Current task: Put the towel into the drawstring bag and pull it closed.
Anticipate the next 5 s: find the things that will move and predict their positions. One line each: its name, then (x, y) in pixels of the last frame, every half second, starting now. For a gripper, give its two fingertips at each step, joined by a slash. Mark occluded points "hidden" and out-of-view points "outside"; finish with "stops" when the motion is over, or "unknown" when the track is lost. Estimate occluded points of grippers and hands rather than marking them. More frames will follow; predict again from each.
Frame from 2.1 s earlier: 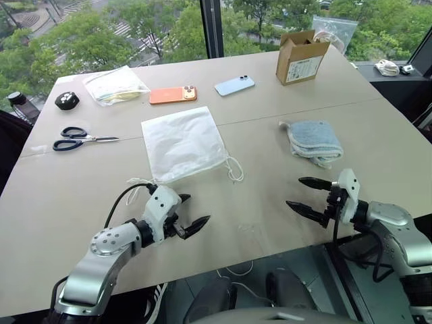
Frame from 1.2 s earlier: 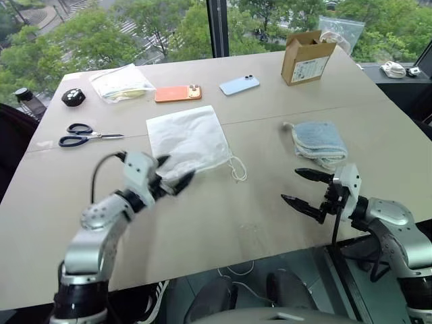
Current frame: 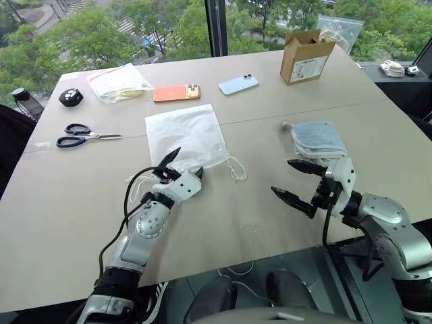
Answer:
white drawstring bag: (186, 140) (183, 136) (180, 130) (189, 130) (200, 130) (201, 126) (202, 124) (208, 123) (214, 122) (220, 124) (228, 128)
light blue towel: (317, 142) (317, 142) (317, 142) (317, 142) (317, 142) (310, 141) (300, 143) (276, 156) (252, 170) (239, 174) (239, 165)
left gripper: (181, 147)/(203, 167) (171, 144)/(195, 161) (167, 136)/(181, 151) (177, 136)/(185, 146) (188, 137)/(192, 140) (195, 128)/(197, 131) (200, 125)/(202, 127) (206, 122)/(208, 124) (212, 119)/(214, 122) (219, 122)/(221, 125) (223, 127)/(225, 129)
right gripper: (287, 161)/(271, 187) (287, 161)/(271, 187) (286, 161)/(269, 186) (287, 153)/(269, 179) (288, 144)/(269, 170) (295, 140)/(284, 154) (291, 143)/(289, 148) (272, 153)/(271, 160) (254, 163)/(253, 173) (247, 168)/(245, 177) (245, 161)/(244, 168)

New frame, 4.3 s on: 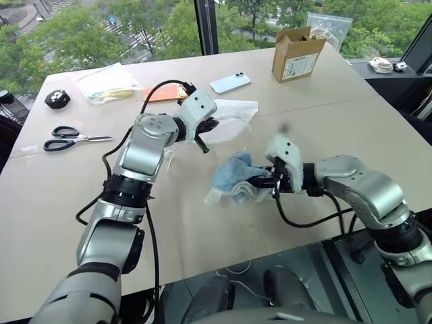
white drawstring bag: (217, 122) (225, 126) (233, 130) (234, 136) (234, 133) (234, 123) (234, 128) (237, 144) (242, 148) (242, 147) (241, 144)
light blue towel: (240, 178) (239, 169) (238, 159) (244, 159) (252, 153) (258, 140) (253, 132) (248, 140) (248, 145) (248, 144) (245, 141)
left gripper: (217, 120)/(219, 123) (222, 125)/(223, 127) (226, 129)/(228, 132) (236, 134)/(238, 136) (241, 141)/(243, 143) (256, 142)/(258, 144) (265, 140)/(267, 142) (265, 137)/(267, 139) (263, 134)/(265, 136) (257, 132)/(259, 134) (253, 127)/(255, 129)
right gripper: (247, 171)/(246, 180) (246, 164)/(245, 172) (245, 157)/(244, 163) (249, 160)/(248, 164) (255, 151)/(254, 155) (263, 141)/(261, 146) (258, 136)/(256, 141) (245, 140)/(243, 146) (246, 139)/(242, 147) (265, 131)/(254, 146) (276, 131)/(268, 144)

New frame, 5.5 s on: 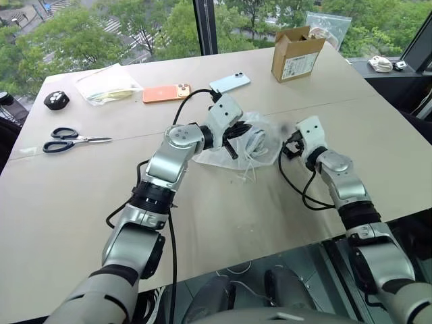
white drawstring bag: (240, 142) (240, 142) (235, 144) (230, 144) (230, 143) (231, 143) (237, 116) (242, 113) (247, 117) (248, 120) (249, 124)
light blue towel: (243, 140) (242, 141) (239, 142) (236, 142) (236, 142) (237, 142) (239, 118) (243, 115) (248, 119) (248, 122) (246, 126)
left gripper: (250, 124)/(252, 126) (250, 125)/(252, 127) (240, 101)/(250, 110) (228, 125)/(241, 139) (242, 171)/(253, 189) (243, 176)/(248, 182) (178, 132)/(182, 133) (149, 120)/(153, 121) (133, 119)/(137, 119) (138, 131)/(145, 136) (178, 159)/(194, 177)
right gripper: (292, 132)/(288, 139) (302, 126)/(299, 129) (307, 119)/(305, 122) (307, 116)/(305, 119) (305, 115)/(303, 118) (306, 116)/(304, 119) (326, 109)/(324, 111) (347, 111)/(345, 114) (368, 116)/(366, 119) (354, 131)/(348, 137) (321, 172)/(306, 187)

